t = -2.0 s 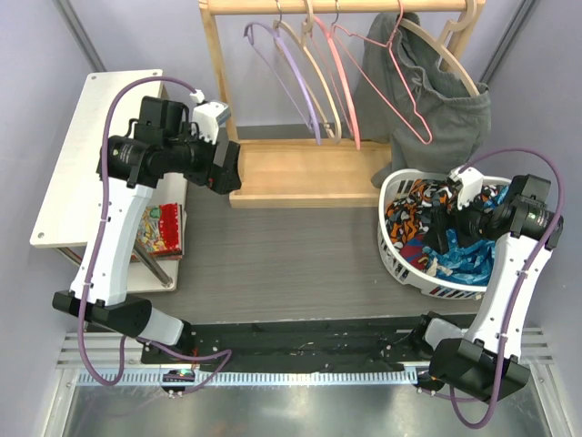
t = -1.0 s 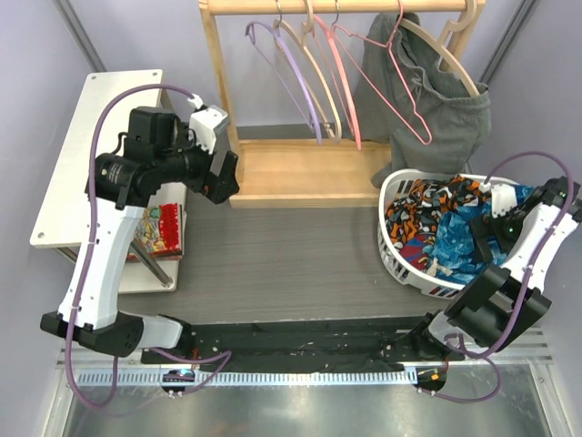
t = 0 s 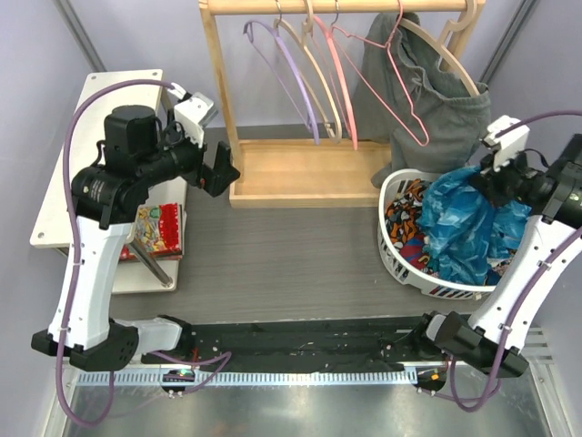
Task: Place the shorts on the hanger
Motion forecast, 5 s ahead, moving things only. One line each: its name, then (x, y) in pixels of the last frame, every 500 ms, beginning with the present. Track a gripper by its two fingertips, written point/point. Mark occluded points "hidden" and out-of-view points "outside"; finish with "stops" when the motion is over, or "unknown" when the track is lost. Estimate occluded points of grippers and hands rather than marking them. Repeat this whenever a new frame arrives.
blue patterned shorts: (470, 222) (404, 222) (341, 231) (290, 253) (310, 277) (316, 282) (321, 281) (322, 280) (320, 276) (328, 272) (338, 275)
robot's left gripper: (210, 149)/(240, 172) (209, 137)/(241, 159) (188, 123)/(227, 138) (168, 126)/(209, 135) (203, 181)/(230, 205) (189, 159)/(220, 175) (187, 169)/(218, 184) (188, 178)/(219, 193) (189, 177)/(219, 190) (202, 176)/(229, 190) (263, 233)/(268, 265)
robot's right gripper: (471, 179)/(471, 178) (399, 180)/(399, 180) (336, 186)/(336, 186) (289, 233)/(289, 233) (334, 284)/(327, 250) (290, 292)/(270, 273) (268, 303)/(249, 295) (264, 305)/(247, 300) (255, 285)/(255, 284) (301, 210)/(301, 209) (378, 292)/(378, 292)

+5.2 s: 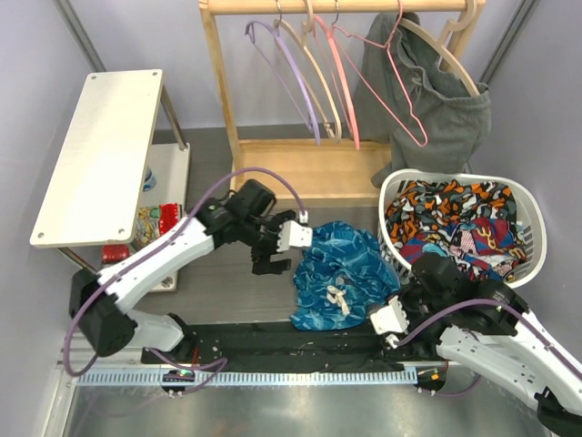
blue patterned shorts: (342, 277) (344, 277) (315, 259) (276, 235) (295, 268) (296, 271) (295, 267) (296, 260) stops
robot's left gripper: (285, 241)/(282, 273) (310, 261)/(299, 287) (287, 259)/(287, 259) (225, 195)/(225, 195) (241, 274)/(242, 299) (258, 290)/(256, 311) (242, 265)/(245, 278) (250, 222)/(260, 252) (250, 195)/(264, 229) (250, 183)/(266, 218) (248, 186)/(264, 220)
robot's right gripper: (384, 300)/(384, 300) (392, 304)/(392, 304) (383, 286)/(383, 286) (348, 215)/(349, 214) (352, 283)/(352, 283) (357, 294)/(357, 294) (352, 284)/(352, 283) (344, 264)/(350, 234) (368, 170)/(396, 144) (388, 88)/(413, 79) (377, 95)/(394, 89)

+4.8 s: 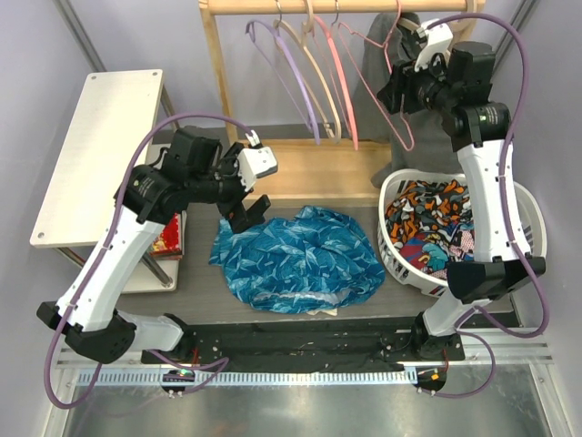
pink wire hanger: (381, 74) (379, 71) (396, 69) (402, 170) (361, 218) (337, 249) (335, 255) (348, 251) (352, 268) (345, 293) (327, 285)
robot's left gripper: (249, 185)/(265, 220) (247, 185)/(263, 220) (244, 182)/(262, 216) (247, 198)/(263, 231) (245, 230)/(260, 262) (273, 231)/(276, 268) (283, 258)/(283, 258) (282, 266)/(282, 266) (256, 255)/(258, 283) (253, 289)/(249, 314) (252, 288)/(249, 313)
robot's right gripper: (379, 95)/(399, 88) (381, 92)/(381, 91) (393, 81)/(393, 81) (406, 182)/(407, 182) (407, 248)/(407, 247) (383, 258)/(383, 257) (373, 275)/(369, 246) (338, 254)/(336, 239) (341, 254)/(341, 252) (341, 286)/(341, 285) (322, 282)/(321, 281)

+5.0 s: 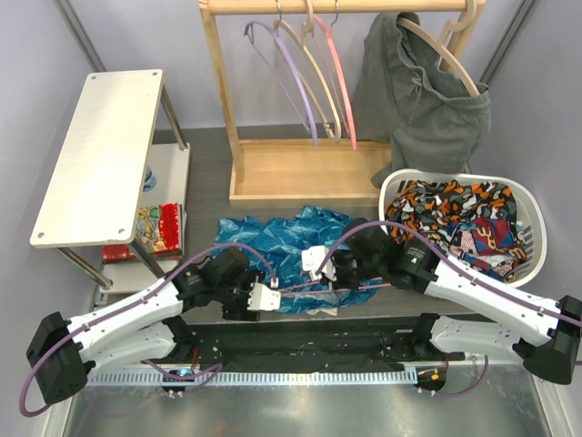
pink wire hanger: (327, 285) (315, 285) (310, 276) (308, 276) (307, 273) (305, 263) (302, 251) (300, 245) (295, 251) (290, 258) (291, 255)
robot's left gripper: (252, 288)/(249, 313) (254, 297)/(254, 297) (265, 278)/(265, 278) (242, 264)/(246, 295) (257, 278)/(257, 279) (253, 272)/(254, 272) (248, 268)/(248, 268) (246, 266)/(246, 266) (238, 267)/(238, 267) (229, 275)/(229, 276) (229, 273)/(229, 274)
robot's right gripper: (322, 282)/(321, 281) (314, 282)/(314, 281) (295, 274)/(295, 272) (294, 275)/(294, 273) (294, 271)/(294, 270) (306, 266)/(314, 238) (338, 285)/(344, 260) (339, 289)/(344, 268) (361, 265)/(361, 265) (365, 252)/(365, 252) (364, 255)/(364, 255)

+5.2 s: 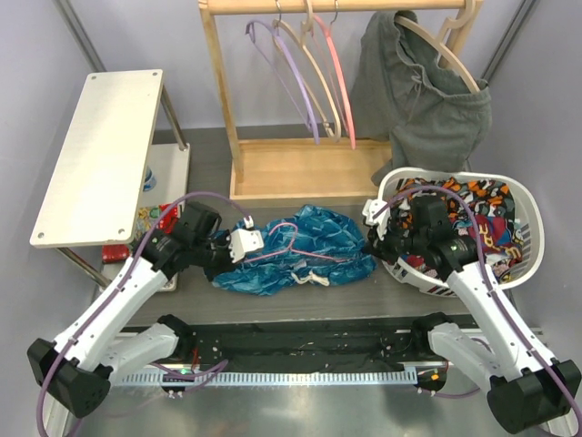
blue patterned shorts: (296, 253) (295, 254) (295, 254) (294, 252) (301, 247) (318, 244) (342, 228) (349, 255) (342, 275) (333, 275) (323, 274)
pink wire hanger: (291, 254) (293, 251) (294, 251) (298, 248) (322, 236) (361, 220) (379, 194) (375, 231) (340, 252) (328, 248) (318, 246)
robot's left gripper: (234, 268)/(235, 268) (240, 262)/(240, 263) (242, 263)/(242, 264) (241, 261)/(242, 261) (236, 237)/(242, 255) (235, 206)/(251, 240) (241, 201)/(258, 234) (284, 203)/(290, 242) (323, 228)/(323, 254) (317, 241)/(317, 241) (305, 240)/(306, 240)
robot's right gripper: (363, 248)/(363, 248) (350, 247)/(358, 225) (312, 260)/(314, 238) (302, 250)/(302, 250) (324, 236)/(324, 235) (366, 226)/(366, 226) (391, 184)/(392, 184) (386, 243)/(386, 242) (346, 252)/(346, 251) (340, 253)/(343, 245) (341, 262)/(347, 245)

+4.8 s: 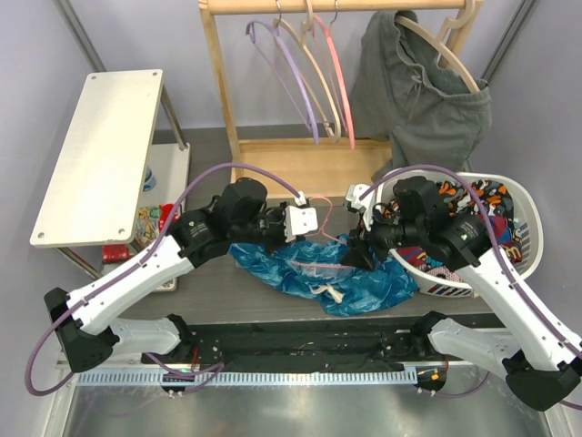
blue patterned shorts: (326, 274) (318, 273) (316, 273) (314, 268) (319, 246) (335, 198) (354, 141) (364, 130) (367, 133) stops
pink wire hanger: (320, 245) (315, 248) (313, 249) (320, 236) (352, 210) (377, 140) (390, 64) (393, 48) (394, 57) (394, 62) (394, 62)
robot's left gripper: (306, 238)/(306, 238) (303, 243)/(303, 243) (299, 246)/(299, 246) (297, 235)/(298, 242) (273, 181)/(288, 211) (267, 185)/(283, 215) (265, 191)/(281, 221) (261, 191)/(278, 222) (249, 190)/(270, 219) (206, 154)/(236, 168) (167, 165)/(202, 173)
robot's right gripper: (341, 261)/(347, 244) (343, 255)/(350, 236) (346, 266)/(351, 238) (343, 251)/(343, 251) (368, 237)/(368, 236) (385, 173)/(385, 173) (396, 98)/(396, 98) (399, 75)/(399, 75) (387, 81)/(402, 82) (408, 95)/(447, 95) (385, 186)/(417, 175)

